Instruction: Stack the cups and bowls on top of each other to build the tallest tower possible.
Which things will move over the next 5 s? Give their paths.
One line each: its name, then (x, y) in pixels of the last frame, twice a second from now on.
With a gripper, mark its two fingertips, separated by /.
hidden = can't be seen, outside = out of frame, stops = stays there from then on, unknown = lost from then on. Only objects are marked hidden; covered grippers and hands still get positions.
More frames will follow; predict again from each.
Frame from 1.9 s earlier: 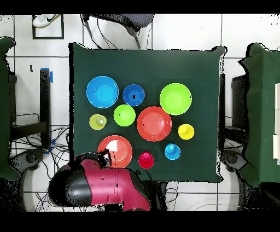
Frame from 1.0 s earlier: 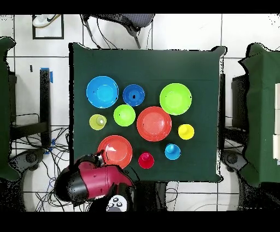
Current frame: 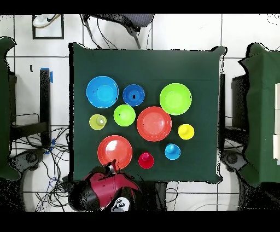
gripper: (107, 166)/(114, 162) (110, 169)/(118, 165) (114, 168)/(121, 164) (119, 167)/(127, 163) stops

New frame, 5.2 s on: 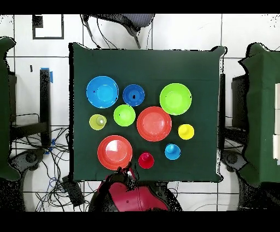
gripper: (121, 167)/(129, 163) (121, 167)/(129, 163) (117, 170)/(124, 166) (113, 174)/(120, 170) (117, 174)/(124, 170) (122, 174)/(129, 171) (125, 174)/(132, 170) stops

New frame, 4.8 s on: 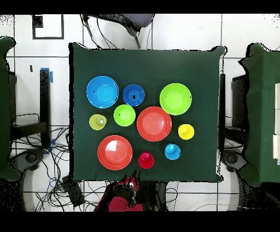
gripper: (126, 174)/(134, 170) (126, 174)/(134, 171) (127, 175)/(134, 171) (127, 175)/(135, 172) (127, 175)/(135, 172) (128, 175)/(135, 172) (129, 175)/(136, 172) (129, 174)/(136, 171) (127, 173)/(135, 170) (127, 163)/(135, 160) (120, 156)/(128, 152)

